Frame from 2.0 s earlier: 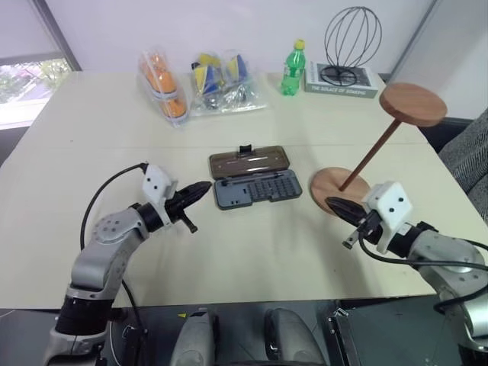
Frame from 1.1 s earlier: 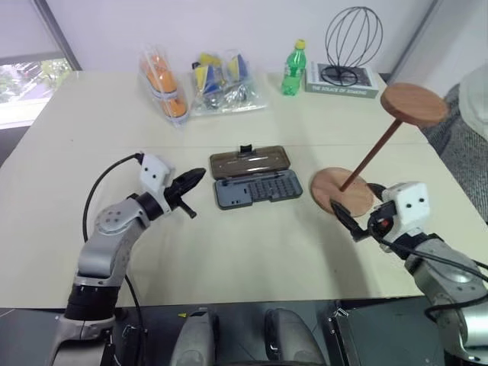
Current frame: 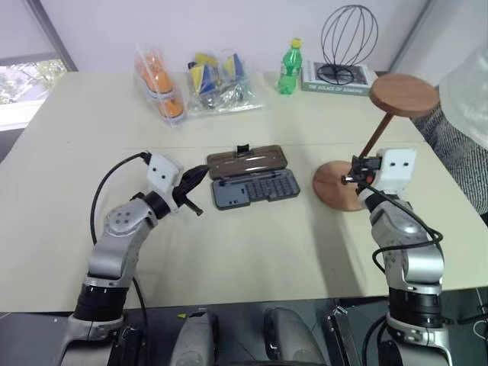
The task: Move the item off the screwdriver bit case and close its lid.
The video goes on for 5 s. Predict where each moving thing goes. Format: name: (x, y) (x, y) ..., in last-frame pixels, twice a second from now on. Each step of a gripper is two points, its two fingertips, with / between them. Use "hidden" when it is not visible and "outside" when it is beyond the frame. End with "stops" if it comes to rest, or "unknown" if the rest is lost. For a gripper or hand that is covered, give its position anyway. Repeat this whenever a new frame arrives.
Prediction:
wooden hat stand: (374, 140) (432, 159) (455, 185) (452, 191) stops
left gripper: (209, 165)/(207, 168) (212, 166)/(211, 168) (215, 167)/(213, 169) (216, 168)/(214, 170) (215, 168)/(213, 170) (207, 156)/(205, 158) (204, 155)/(203, 157) (200, 159)/(198, 162) stops
right gripper: (357, 162)/(363, 159) (429, 160)/(435, 158) (461, 177)/(467, 175) (446, 185)/(453, 183) (417, 188)/(454, 181) (329, 150)/(368, 144) (285, 136)/(316, 124) (273, 153)/(292, 136) (264, 153)/(281, 138) (271, 157)/(276, 153) (275, 162)/(278, 159)

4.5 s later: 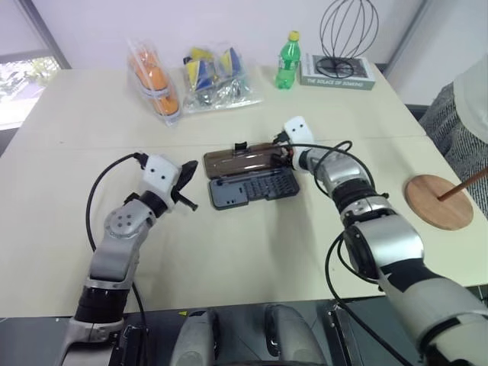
dark screwdriver bit case: (252, 177) (258, 184) (278, 203) (268, 209) (258, 222) stops
left gripper: (197, 161)/(196, 163) (197, 160)/(196, 162) (205, 162)/(204, 164) (222, 160)/(220, 162) (218, 163)/(217, 165) (217, 162)/(216, 164) (219, 162)/(218, 165) (210, 165)/(209, 168) (226, 207)/(225, 209) (233, 238)/(232, 240) (232, 239)/(230, 242)
right gripper: (271, 157)/(276, 153) (275, 162)/(278, 159) (314, 187)/(317, 185) (307, 191)/(310, 190) (292, 197)/(295, 196) (294, 197)/(297, 195) (289, 196)/(305, 188) (292, 191)/(315, 178) (289, 168)/(307, 151) (279, 169)/(294, 149) (281, 189)/(292, 162)

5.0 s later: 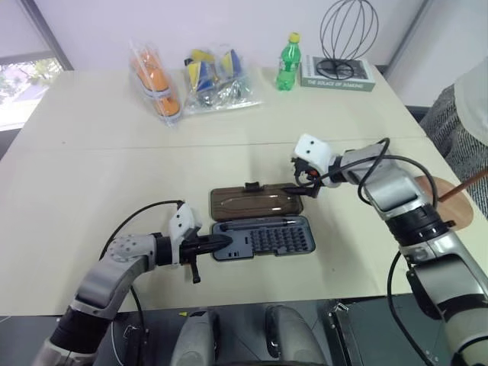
dark screwdriver bit case: (261, 221) (261, 221) (258, 219) (255, 215) (253, 211) (249, 214) (246, 216) (246, 219) (247, 223) (248, 226) (250, 241)
left gripper: (232, 239)/(230, 242) (233, 239)/(231, 242) (229, 238)/(227, 240) (225, 235)/(223, 237) (225, 223)/(223, 225) (226, 182)/(224, 185) (226, 141)/(225, 144) (213, 164)/(211, 167) (214, 198)/(213, 201) (216, 203)/(214, 205) (220, 227)/(218, 230)
right gripper: (281, 189)/(292, 162) (281, 194)/(292, 167) (287, 194)/(284, 181) (288, 188)/(282, 178) (291, 178)/(289, 174) (288, 181)/(287, 177) (286, 184)/(284, 180) (285, 183)/(283, 180) (283, 183)/(281, 179) (291, 209)/(300, 171) (323, 219)/(330, 181)

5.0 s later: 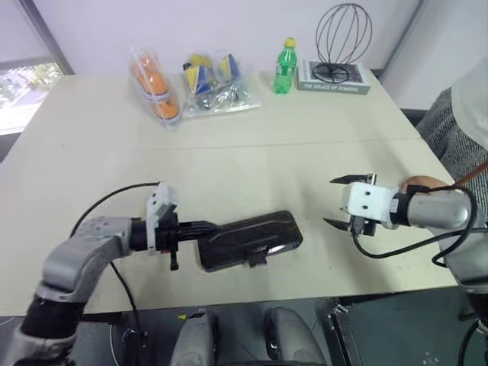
left gripper: (220, 227)/(218, 230) (220, 172)/(218, 174) (242, 184)/(240, 185) (251, 192)/(249, 194) (259, 200)/(258, 202) (262, 206)/(260, 207) (261, 211)/(259, 213) (259, 216)/(258, 218) (257, 217)/(256, 219) (254, 217)/(252, 218) (255, 211)/(254, 213)
right gripper: (323, 219)/(330, 181) (297, 206)/(309, 172) (274, 265)/(272, 263) (265, 273)/(264, 271) (258, 272)/(256, 269) (254, 270)/(253, 268) (251, 269)/(249, 267) (248, 269)/(246, 266) (246, 266)/(245, 263) (244, 263)/(243, 260) (247, 255)/(246, 252)

